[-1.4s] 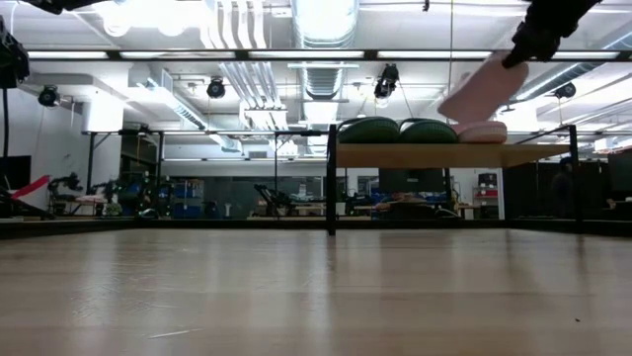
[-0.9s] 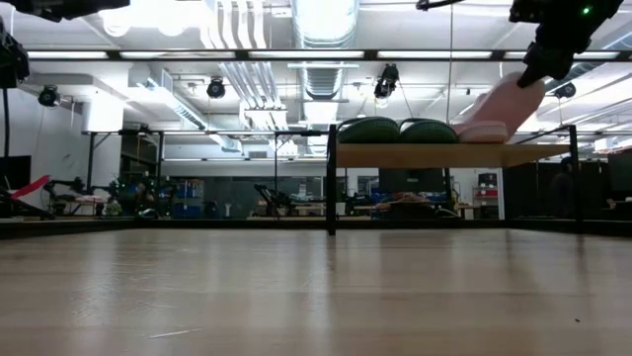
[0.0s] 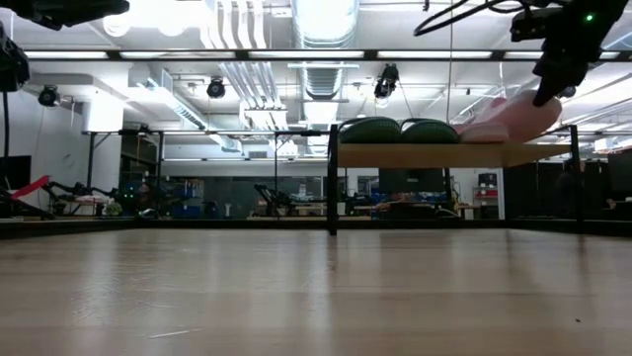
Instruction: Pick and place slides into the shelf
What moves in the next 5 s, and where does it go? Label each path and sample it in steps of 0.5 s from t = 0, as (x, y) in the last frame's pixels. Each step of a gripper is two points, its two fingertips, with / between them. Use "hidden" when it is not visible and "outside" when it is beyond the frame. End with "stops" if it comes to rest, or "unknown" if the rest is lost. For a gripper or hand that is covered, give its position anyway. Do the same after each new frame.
pink slide sandal: (515, 117) (520, 117) (525, 117) (528, 116) (517, 109) (512, 108) (515, 111) (518, 116) (515, 121) stops
robot's right gripper: (539, 103)/(539, 103) (517, 85)/(517, 85) (531, 83)/(531, 83) (545, 101)/(545, 100) (532, 80)/(532, 80) (520, 70)/(520, 70) (542, 98)/(542, 98) (544, 100)/(546, 99) (537, 96)/(542, 92) (524, 86)/(524, 80) (516, 82)/(516, 80)

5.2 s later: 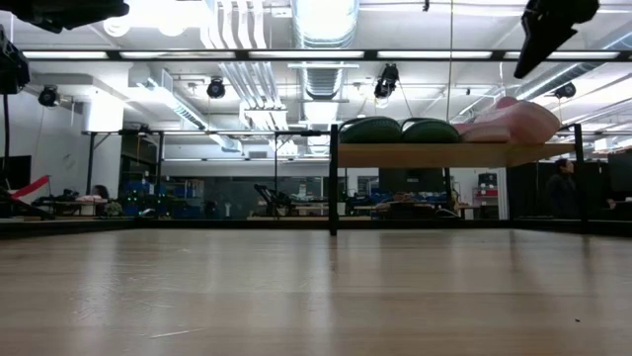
robot's right gripper: (517, 78)/(517, 77) (527, 88)/(526, 84) (483, 70)/(481, 67) (482, 68)/(483, 50) (518, 75)/(523, 63) (507, 61)/(517, 50) (471, 7)/(480, 9) outside outside outside (463, 59)/(469, 51)

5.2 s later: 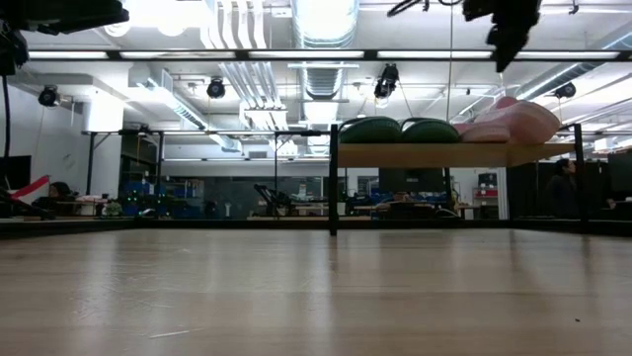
pink slide sandal: (515, 121) (515, 121) (515, 121) (515, 121) (517, 116) (523, 106) (528, 105) (535, 109) (541, 115) (543, 123) (543, 120)
robot's right gripper: (499, 71)/(503, 62) (524, 84)/(520, 76) (512, 98)/(507, 87) (507, 103)/(504, 93) (506, 108)/(504, 104) (516, 97)/(516, 96) (513, 89)/(513, 89) (509, 107)/(509, 106) (517, 100)/(516, 100) (513, 118)/(512, 118) (516, 110)/(516, 109)

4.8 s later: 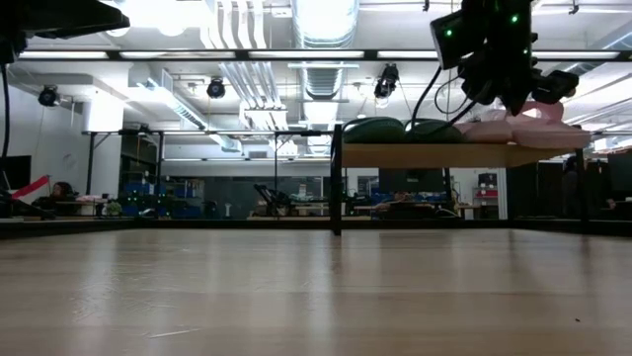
pink slide sandal: (543, 126) (543, 112) (542, 98) (534, 104) (533, 121) (534, 122) (528, 121) stops
robot's right gripper: (514, 115)/(514, 115) (515, 101)/(515, 101) (512, 91)/(512, 91) (504, 101)/(504, 101) (498, 125)/(498, 125) (498, 127)/(493, 126) (501, 118)/(488, 111) (504, 109)/(492, 100) (514, 95)/(507, 85) (528, 95)/(522, 87) (518, 112)/(510, 104)

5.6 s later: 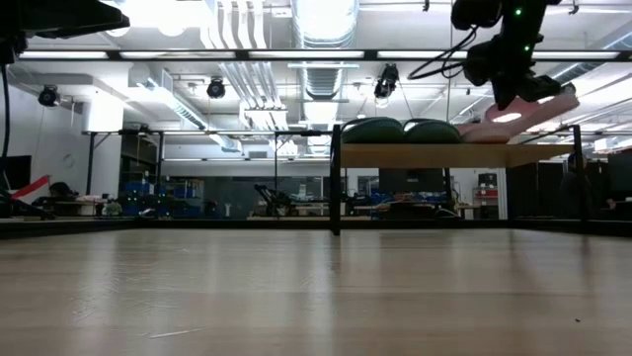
pink slide sandal: (526, 111) (530, 123) stops
robot's right gripper: (499, 110)/(499, 110) (508, 129)/(508, 129) (509, 126)/(506, 123) (506, 105)/(504, 98) (515, 95)/(516, 94) (527, 100)/(527, 100) (527, 107)/(527, 107) (529, 133)/(529, 133) (531, 142)/(531, 142) (521, 130)/(521, 130) (492, 114)/(492, 114)

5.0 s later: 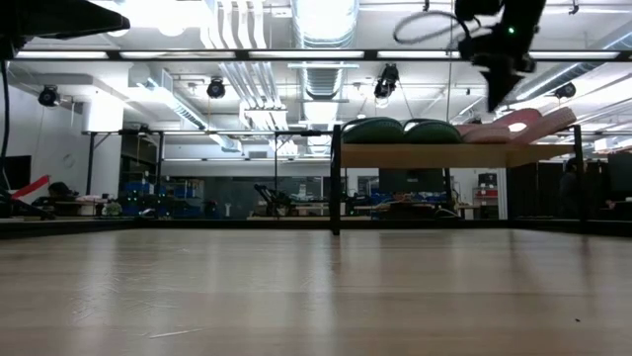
dark green slide sandal: (373, 131) (373, 131) (373, 131) (373, 131) (373, 131) (372, 129) (370, 122) (370, 118) (374, 122) (377, 127) (380, 128)
robot's right gripper: (492, 114)/(492, 114) (413, 69)/(413, 68) (377, 103)/(377, 92) (355, 121)/(352, 110) (360, 124)/(358, 116) (359, 121)/(359, 120) (357, 108)/(357, 108) (360, 107)/(360, 107) (373, 116)/(373, 115) (371, 117)/(371, 117) (367, 120)/(366, 120)

